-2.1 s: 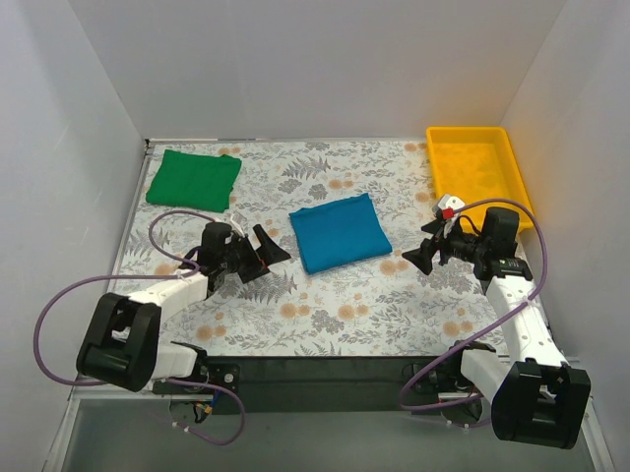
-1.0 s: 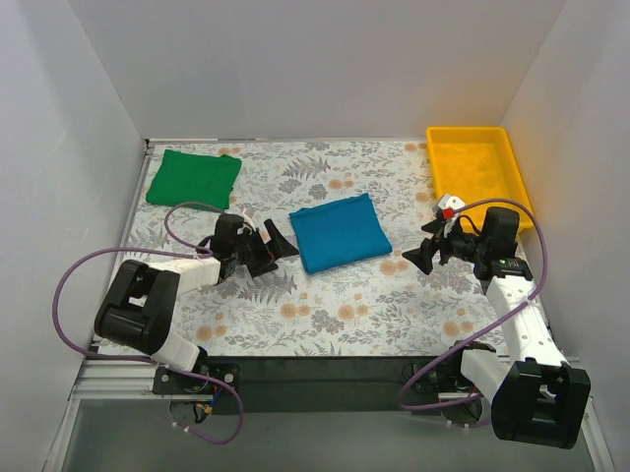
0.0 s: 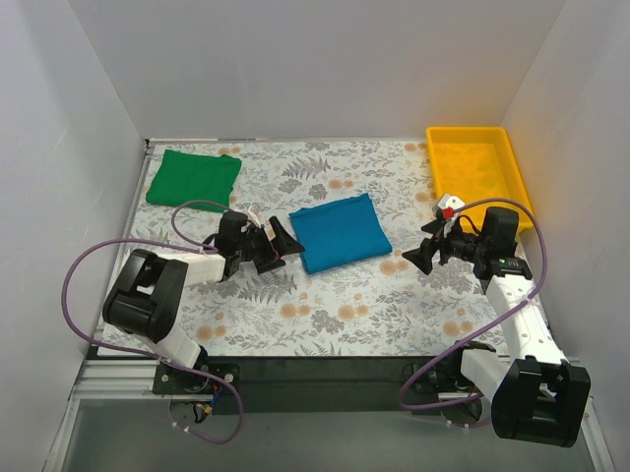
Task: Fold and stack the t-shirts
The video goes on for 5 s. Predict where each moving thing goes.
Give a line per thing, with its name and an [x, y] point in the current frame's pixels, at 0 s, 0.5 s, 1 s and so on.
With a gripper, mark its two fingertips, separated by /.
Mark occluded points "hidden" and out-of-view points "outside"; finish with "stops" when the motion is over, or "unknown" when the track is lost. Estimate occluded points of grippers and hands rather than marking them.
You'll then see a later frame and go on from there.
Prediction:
folded blue t-shirt: [340, 233] [340, 233] [340, 233] [340, 233] [349, 235] [319, 228] [274, 205] [244, 181] [230, 170] [223, 166] [220, 168]
robot's left gripper: [284, 262]/[304, 248] [290, 259]/[309, 245] [290, 234]/[308, 219] [296, 224]/[314, 211] [309, 225]/[314, 223] [290, 217]/[292, 217] [238, 184]/[241, 184] [218, 153]/[220, 153] [204, 142]/[207, 142] [193, 138]/[196, 138] [197, 145]/[200, 145]

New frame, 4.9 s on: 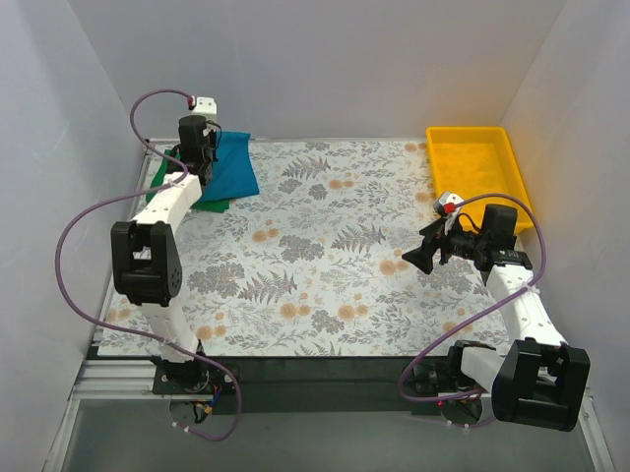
folded blue t-shirt: [222, 167] [207, 171] [238, 184] [236, 192] [230, 186] [220, 178] [208, 170] [206, 169] [201, 171] stops
robot's left gripper: [198, 145]/[201, 145] [192, 147]/[195, 147] [208, 152]/[211, 153] [222, 183]/[225, 184] [204, 157]/[207, 157] [190, 149]/[193, 149] [179, 138]/[182, 138] [175, 141]/[178, 141] [157, 145]/[185, 138] [153, 154]/[180, 139] [196, 217]/[221, 209]
robot's right gripper: [402, 254]/[419, 232] [403, 253]/[420, 231] [403, 253]/[420, 230] [403, 253]/[420, 230] [403, 253]/[420, 230] [403, 253]/[419, 230] [402, 254]/[419, 231] [402, 254]/[418, 231] [403, 255]/[419, 233] [404, 254]/[421, 232] [415, 248]/[436, 227]

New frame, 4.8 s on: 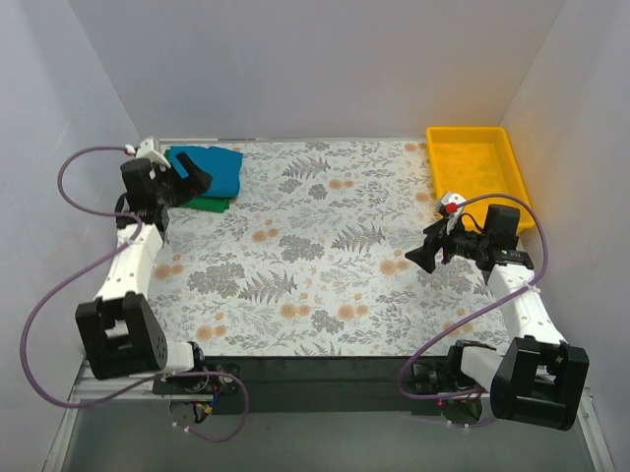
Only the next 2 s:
robot's left gripper: [185, 188]/[210, 176] [202, 233]/[227, 227] [205, 236]/[230, 230] stops
robot's right gripper: [406, 253]/[423, 231] [434, 240]/[463, 224] [456, 234]/[491, 233] [463, 230]/[500, 231] [465, 230]/[503, 231]

